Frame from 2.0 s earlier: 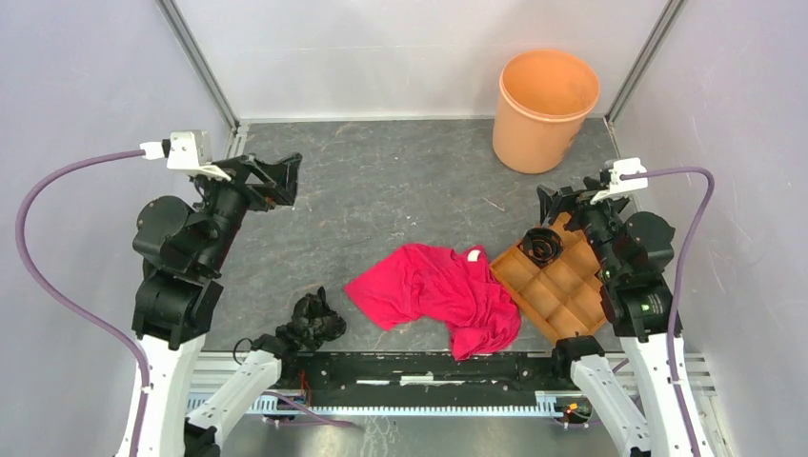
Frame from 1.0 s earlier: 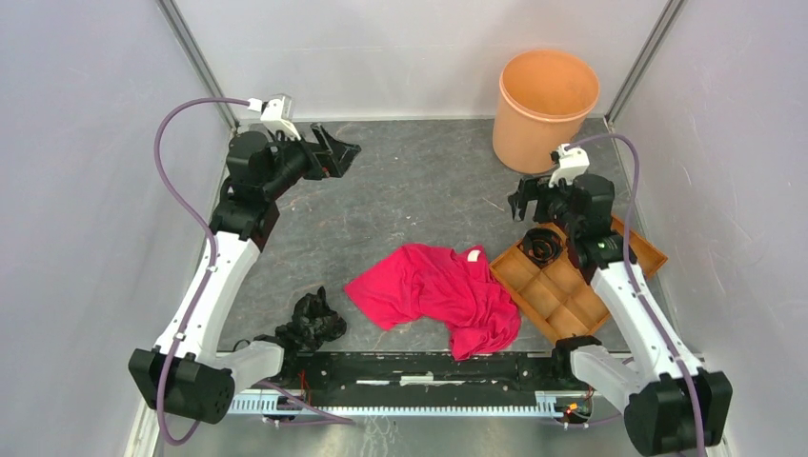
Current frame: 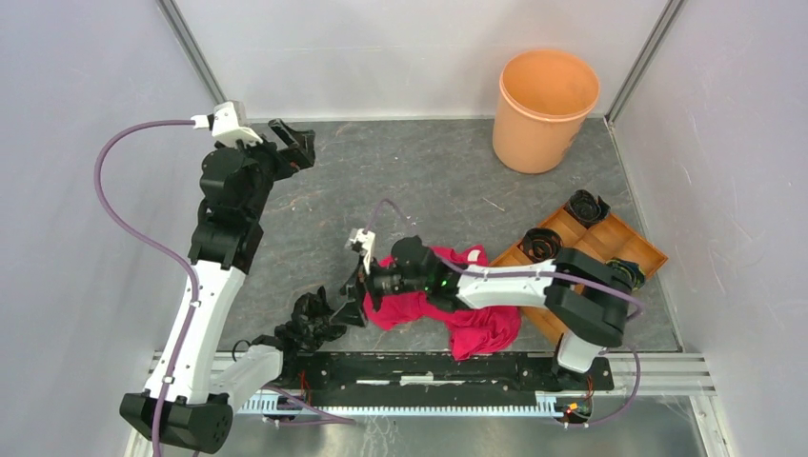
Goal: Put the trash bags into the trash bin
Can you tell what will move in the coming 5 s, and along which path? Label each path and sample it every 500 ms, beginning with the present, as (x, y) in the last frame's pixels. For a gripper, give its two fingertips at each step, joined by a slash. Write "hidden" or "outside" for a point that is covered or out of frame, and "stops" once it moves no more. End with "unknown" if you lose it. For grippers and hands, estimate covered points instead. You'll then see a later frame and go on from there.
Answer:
black trash bag: (311, 323) (311, 324) (330, 241) (366, 215) (381, 207) (385, 206) (385, 206) (385, 207) (382, 212) (380, 214) (371, 204)
robot's left gripper: (276, 142)/(310, 131) (274, 147)/(307, 134) (273, 152)/(306, 138) (287, 155)/(318, 143) (341, 190)/(365, 179) (379, 200)/(409, 205) (377, 222)/(391, 229) (384, 201)/(384, 201) (379, 185)/(379, 185) (384, 177)/(384, 177) (348, 165)/(348, 165)
robot's right gripper: (331, 318)/(340, 291) (294, 323)/(299, 315) (349, 213)/(349, 213) (366, 216)/(366, 216) (390, 217)/(402, 202) (424, 196)/(440, 190) (428, 194)/(443, 189) (421, 193)/(434, 186) (407, 202)/(421, 190) (386, 204)/(390, 198) (420, 188)/(420, 188)

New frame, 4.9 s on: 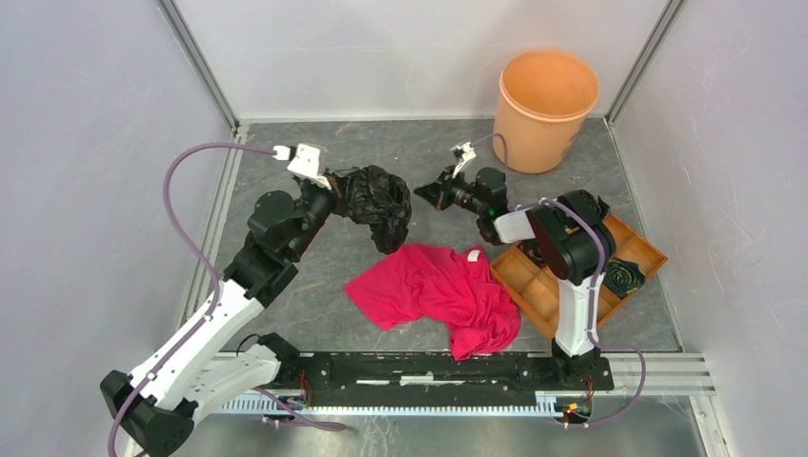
black trash bag: (375, 203) (341, 206) (304, 180) (354, 204) (374, 211) (376, 209) (369, 185) (362, 195) (372, 209) (379, 215) (379, 215)
robot's left gripper: (357, 168)/(357, 168) (321, 160)/(321, 160) (354, 143)/(354, 143) (402, 179)/(425, 174) (299, 193)/(331, 181) (319, 208)/(342, 194) (329, 188)/(329, 188) (291, 164)/(291, 164) (318, 206)/(336, 195) (346, 201)/(359, 195) (335, 179)/(342, 175)
robot's right gripper: (414, 191)/(414, 191) (426, 194)/(428, 192) (427, 198)/(433, 194) (433, 191)/(443, 186) (410, 187)/(432, 180) (416, 205)/(427, 202) (417, 177)/(417, 177) (411, 185)/(411, 185) (433, 184)/(433, 184) (428, 187)/(428, 187) (426, 187)/(426, 187)

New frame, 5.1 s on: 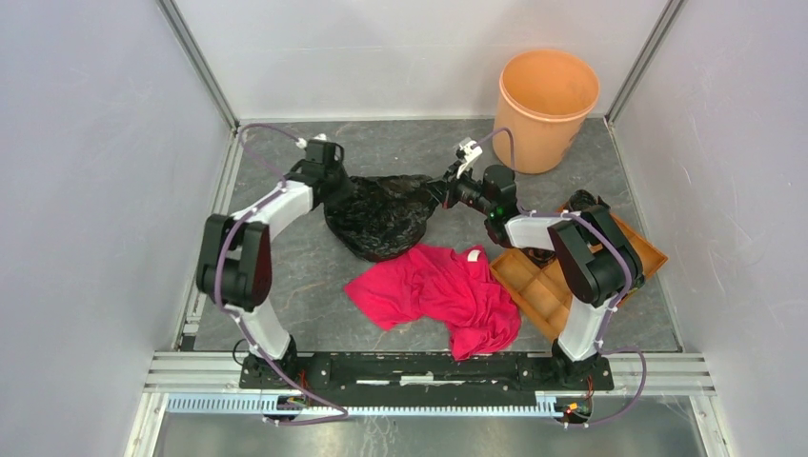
black trash bag: (379, 215) (384, 210) (391, 208) (396, 213) (371, 183) (352, 168) (360, 197) (387, 206) (408, 198) stops
robot's left gripper: (351, 192)/(354, 190) (363, 213)/(379, 206) (363, 224)/(391, 219) (374, 247)/(392, 246) (372, 181)/(372, 181) (295, 130)/(295, 130) (398, 205)/(398, 205) (431, 188)/(431, 188) (440, 162)/(440, 162) stops
robot's right gripper: (423, 184)/(423, 184) (415, 161)/(415, 161) (424, 162)/(424, 162) (420, 173)/(420, 173) (430, 179)/(450, 167) (444, 175)/(467, 165) (445, 187)/(468, 181) (454, 187)/(479, 182) (432, 198)/(462, 186) (424, 199)/(456, 189) (421, 188)/(451, 180)

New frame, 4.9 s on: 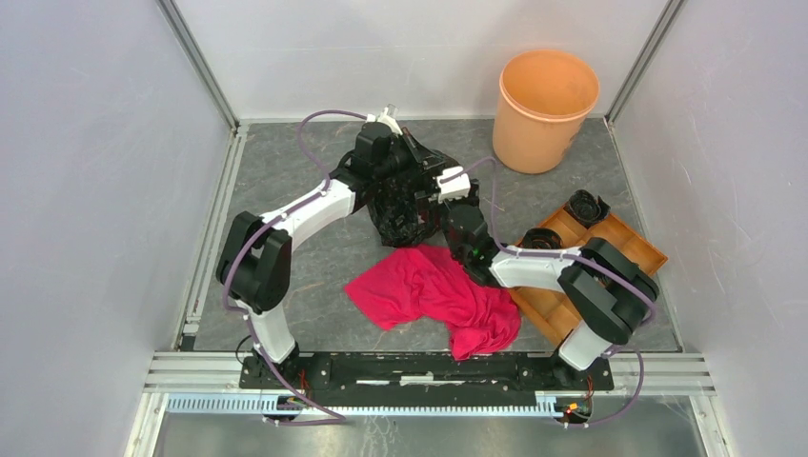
black trash bag: (410, 197) (409, 197) (412, 192) (412, 192) (407, 185) (387, 146) (367, 112) (362, 203) (333, 174) (304, 167) (319, 183)
robot's left gripper: (445, 160)/(445, 160) (424, 171)/(439, 160) (337, 198)/(358, 183) (363, 208)/(373, 198) (369, 202)/(369, 202) (339, 102)/(339, 102) (320, 177)/(320, 177) (311, 196)/(311, 196) (219, 182)/(219, 182) (225, 162)/(225, 162) (272, 165)/(272, 165)
robot's right gripper: (422, 192)/(455, 183) (445, 184)/(445, 184) (455, 187)/(455, 187) (449, 186)/(449, 186) (451, 185)/(451, 185) (418, 101)/(418, 101) (415, 171)/(415, 171) (411, 196)/(411, 196) (404, 169)/(411, 163) (385, 132)/(421, 105) (468, 91)/(509, 74)

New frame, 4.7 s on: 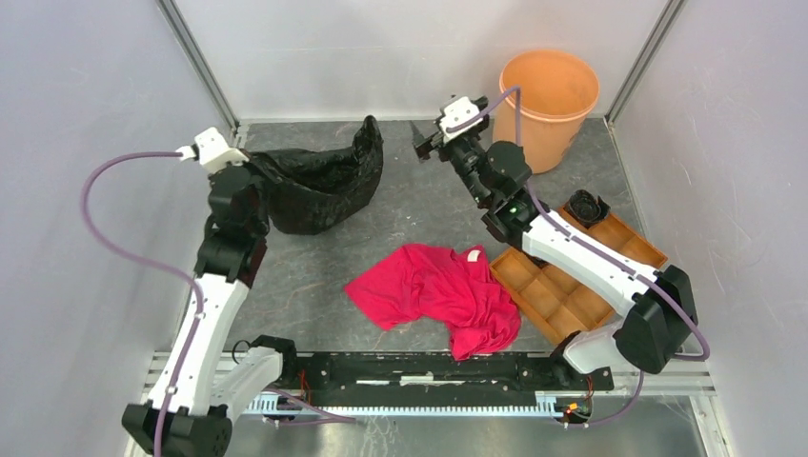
black trash bag: (314, 182) (323, 183) (331, 184) (333, 184) (333, 185) (332, 186) (328, 190) (324, 192) (322, 193) (321, 196) (318, 205)
orange trash bin: (544, 111) (544, 111) (544, 111) (545, 111) (545, 111) (527, 114) (481, 144) (445, 180) stops
robot's left gripper: (256, 157)/(256, 157) (277, 165)/(277, 165) (281, 165)/(281, 165) (280, 165)/(280, 165) (280, 165)/(280, 165) (276, 163)/(276, 163) (272, 164)/(272, 164) (271, 164)/(271, 164) (270, 164)/(270, 164) (269, 178)/(269, 178) (280, 238)/(280, 238)
robot's right gripper: (413, 120)/(452, 96) (492, 81)/(531, 66) (489, 91)/(521, 76) (502, 95)/(515, 88) (501, 95)/(503, 94) (479, 117)/(479, 117) (450, 149)/(450, 149) (421, 189)/(421, 189) (418, 189)/(420, 185) (413, 188)/(428, 155) (364, 213)/(369, 168)

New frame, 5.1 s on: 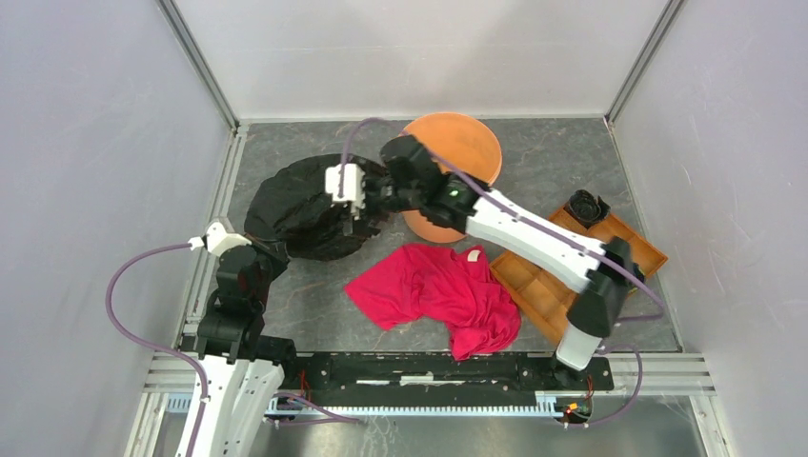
black trash bag: (317, 208) (318, 205) (319, 209) (319, 214) (321, 218) (328, 217) (337, 217) (350, 215) stops
robot's left gripper: (281, 240)/(281, 240) (278, 230)/(278, 230) (274, 219)/(274, 219) (270, 213)/(270, 213) (261, 197)/(261, 197) (259, 191)/(259, 191) (246, 198)/(276, 177) (257, 215)/(285, 194) (328, 254)/(346, 240) (363, 277)/(387, 268) (351, 287)/(376, 276)
robot's right gripper: (345, 227)/(345, 185) (318, 230)/(319, 192) (296, 239)/(299, 200) (295, 216)/(308, 192) (300, 202)/(305, 194) (313, 173)/(313, 173) (337, 149)/(337, 149) (351, 144)/(351, 144) stops

